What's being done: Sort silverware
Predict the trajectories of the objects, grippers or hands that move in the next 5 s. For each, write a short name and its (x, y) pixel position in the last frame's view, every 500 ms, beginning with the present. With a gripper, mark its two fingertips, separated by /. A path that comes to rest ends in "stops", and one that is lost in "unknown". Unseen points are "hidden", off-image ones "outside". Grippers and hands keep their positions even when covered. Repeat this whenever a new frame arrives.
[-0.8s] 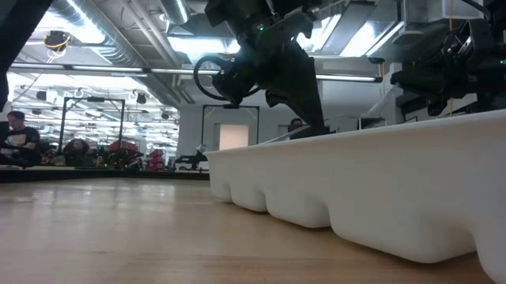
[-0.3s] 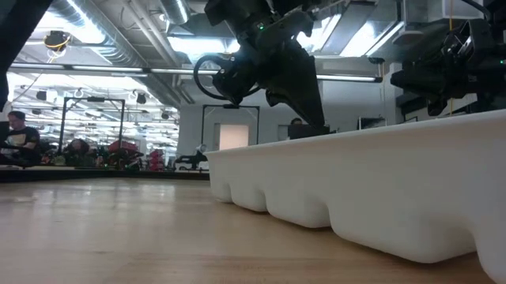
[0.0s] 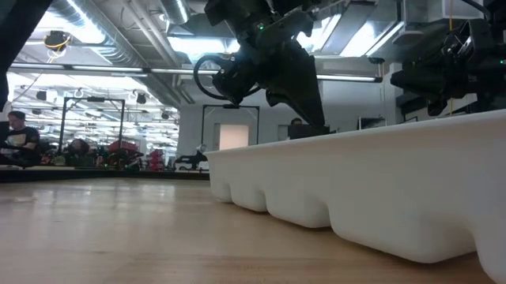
robot's left gripper: (320, 125)/(319, 126) (351, 102)/(351, 102) (365, 88)/(369, 84) (343, 102)/(349, 98) (329, 111)/(334, 108) (326, 153)/(328, 153) (324, 160)/(334, 160) (321, 180)/(327, 183) (339, 164)/(340, 164) (326, 155)/(328, 155) (311, 171)/(319, 170)

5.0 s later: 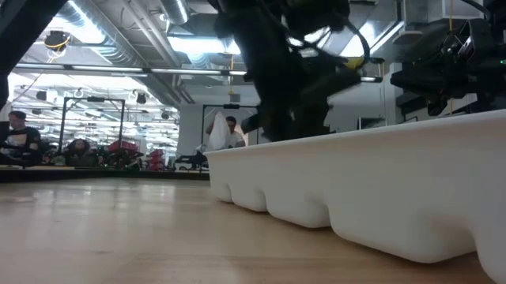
robot's left gripper: (311, 171)/(319, 170) (271, 61)/(276, 59) (163, 57)/(164, 55) (133, 77)/(133, 73) (134, 59)/(133, 54) (138, 81)/(138, 78) stops

